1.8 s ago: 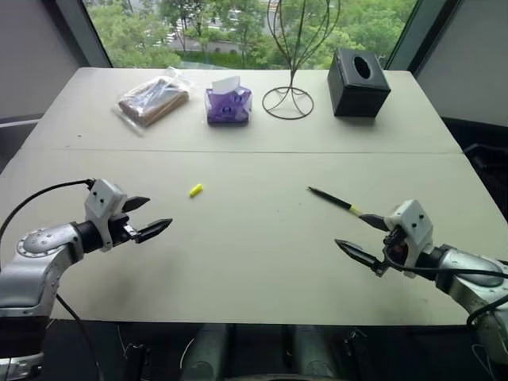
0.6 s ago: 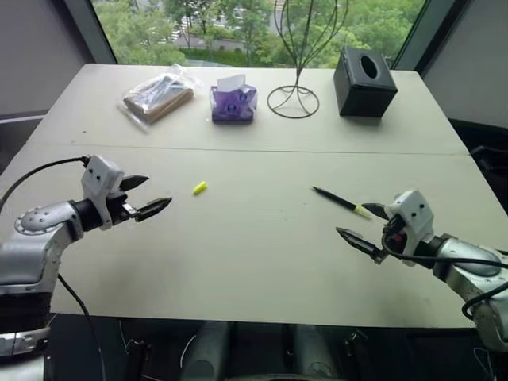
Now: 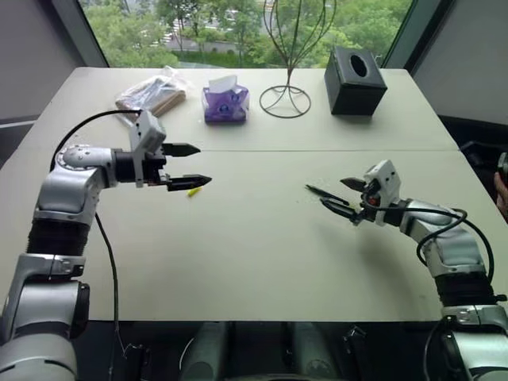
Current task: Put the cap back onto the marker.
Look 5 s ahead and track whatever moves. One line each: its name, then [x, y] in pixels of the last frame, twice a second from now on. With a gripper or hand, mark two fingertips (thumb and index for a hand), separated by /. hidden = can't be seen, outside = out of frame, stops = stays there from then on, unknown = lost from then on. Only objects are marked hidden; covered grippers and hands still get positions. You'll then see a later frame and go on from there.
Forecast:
black marker with yellow end: [336, 200] [334, 198] [338, 192] [341, 186] [338, 184] [326, 188] [320, 191] [320, 191] [321, 188] [321, 181] [321, 175]
yellow marker cap: [194, 190] [193, 189] [192, 190] [191, 190] [194, 189] [198, 188] [201, 188] [203, 187] [211, 183] [235, 175] [260, 170]
left gripper: [201, 151]/[212, 179] [210, 167]/[219, 195] [193, 168]/[205, 196] [177, 170]/[192, 196] [163, 179]/[181, 204] [177, 180]/[197, 201] [185, 179]/[206, 197] [196, 181]/[208, 193] [210, 181]/[214, 187] [234, 171]/[238, 178] [259, 167]/[262, 174]
right gripper: [340, 180]/[319, 199] [330, 182]/[313, 202] [328, 181]/[317, 195] [327, 179]/[322, 187] [320, 180]/[319, 184] [307, 182]/[306, 186] [301, 185]/[299, 189] [301, 186]/[299, 190] [302, 182]/[301, 187] [302, 175]/[301, 181] [302, 170]/[301, 177]
human hand: [506, 183]/[496, 173] [505, 180]/[476, 166] [490, 173]/[472, 166] [474, 166]/[468, 167] [468, 162]/[470, 168] outside outside outside outside outside outside

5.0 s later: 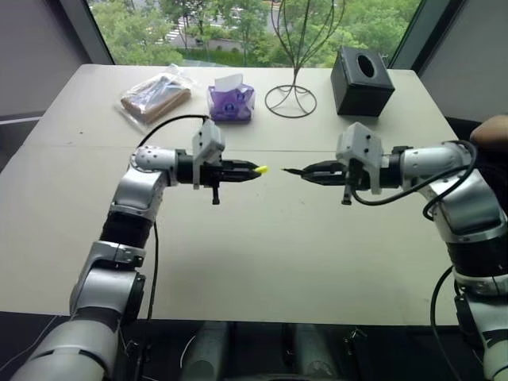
black marker with yellow end: [321, 175] [318, 177] [315, 179] [313, 180] [312, 180] [313, 179] [312, 179] [311, 179] [309, 183] stops
yellow marker cap: [260, 170] [262, 171] [265, 173] [265, 173] [262, 173] [266, 176] [265, 175] [265, 175] [269, 179] stops
left gripper: [259, 167]/[262, 174] [261, 168]/[264, 176] [264, 170]/[266, 177] [263, 170]/[266, 178] [260, 171]/[262, 178] [265, 172]/[267, 181] [264, 172]/[266, 180] [264, 172]/[266, 180] [268, 175]/[269, 184] [272, 175]/[272, 183] [273, 176]/[272, 183]
right gripper: [302, 170]/[301, 177] [299, 172]/[298, 178] [295, 173]/[294, 180] [293, 174]/[292, 181] [293, 175]/[292, 182] [293, 173]/[292, 180] [293, 174]/[292, 180] [292, 174]/[292, 181] [292, 177]/[291, 184] stops

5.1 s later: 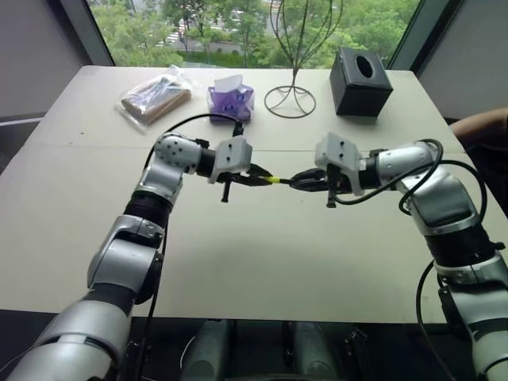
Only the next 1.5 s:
black marker with yellow end: [307, 183] [306, 184] [319, 195] [352, 186]
yellow marker cap: [271, 179] [272, 180] [286, 192] [326, 168]
left gripper: [273, 176]/[272, 183] [274, 176]/[273, 184] [276, 174]/[274, 194] [223, 131]/[245, 149]
right gripper: [291, 179]/[290, 186] [288, 179]/[287, 185] [302, 190]/[302, 197] [337, 176]/[335, 181]
human hand: outside [464, 150]/[470, 164] [493, 143]/[500, 152] [488, 141]/[496, 151]

